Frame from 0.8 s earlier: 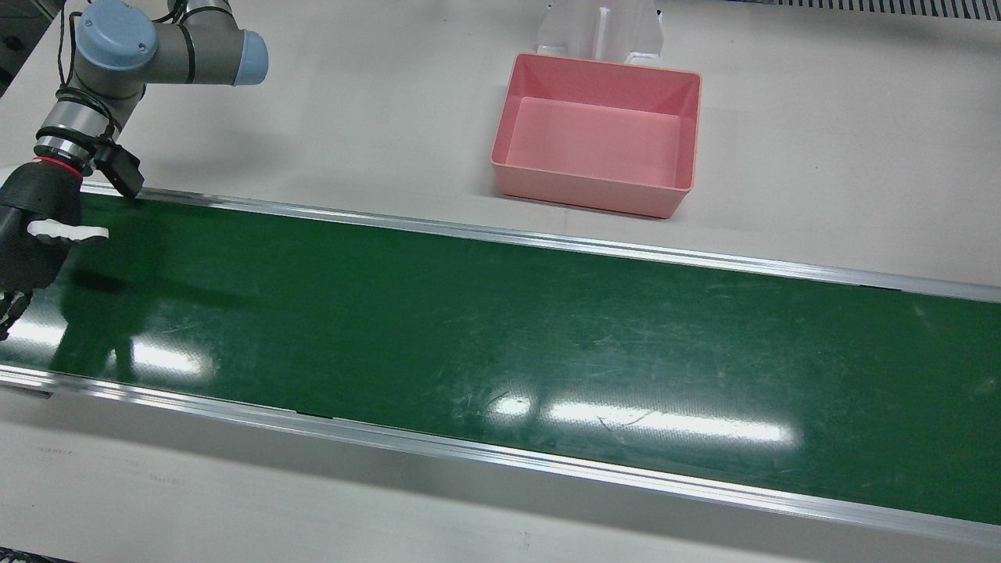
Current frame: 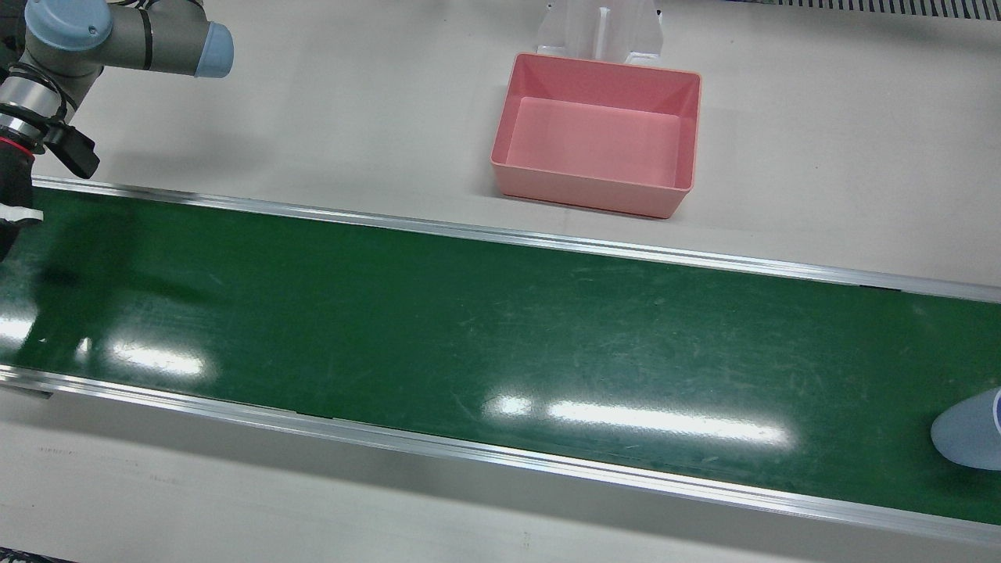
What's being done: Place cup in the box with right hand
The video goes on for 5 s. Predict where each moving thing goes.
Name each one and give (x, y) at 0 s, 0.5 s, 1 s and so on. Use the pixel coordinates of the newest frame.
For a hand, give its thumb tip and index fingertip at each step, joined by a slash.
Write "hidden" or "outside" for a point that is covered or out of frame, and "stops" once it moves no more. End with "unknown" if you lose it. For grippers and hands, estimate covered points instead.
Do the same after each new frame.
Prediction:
light blue plastic cup: (987, 430) (866, 408) (745, 386) (630, 369) (514, 352) (392, 336) (271, 320) (162, 305) (89, 294) (60, 276) (60, 253)
five-fingered robot hand: (42, 216)/(0, 321) (54, 221)/(0, 327) (66, 225)/(0, 333) (67, 220)/(0, 337) (71, 217)/(1, 341) (85, 222)/(9, 349) (99, 228)/(16, 357) (108, 234)/(23, 363) (101, 241)/(29, 362) (100, 235)/(43, 347) (102, 219)/(62, 323)

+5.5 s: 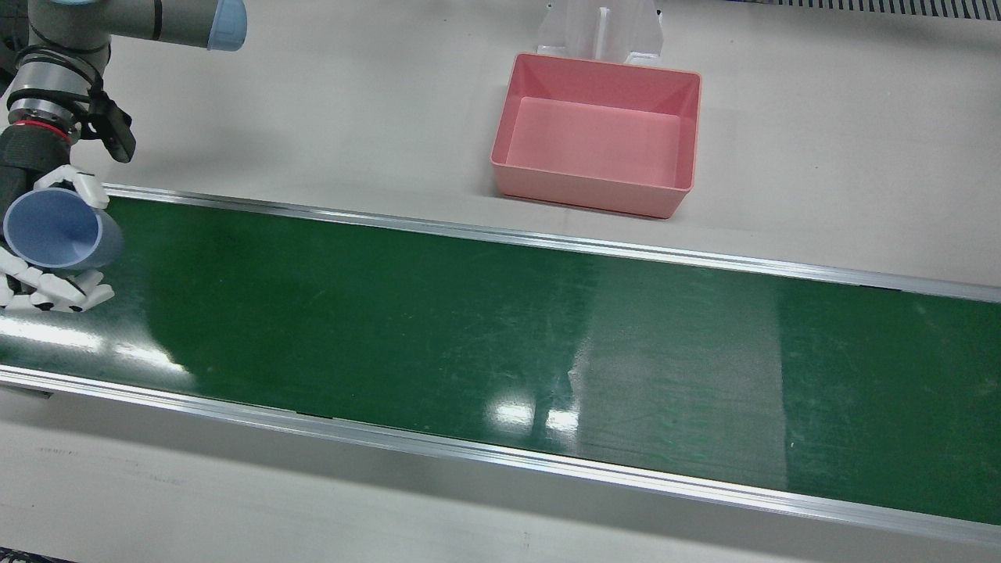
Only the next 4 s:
light blue plastic cup: (61, 230) (247, 169) (434, 108) (600, 60) (624, 108) (643, 143) (643, 132) (643, 120) (643, 113)
five-fingered robot hand: (105, 203)/(81, 299) (279, 134)/(278, 224) (453, 65)/(476, 150) (607, 4)/(649, 86) (604, 2)/(644, 94) (602, 0)/(641, 102) outside outside outside

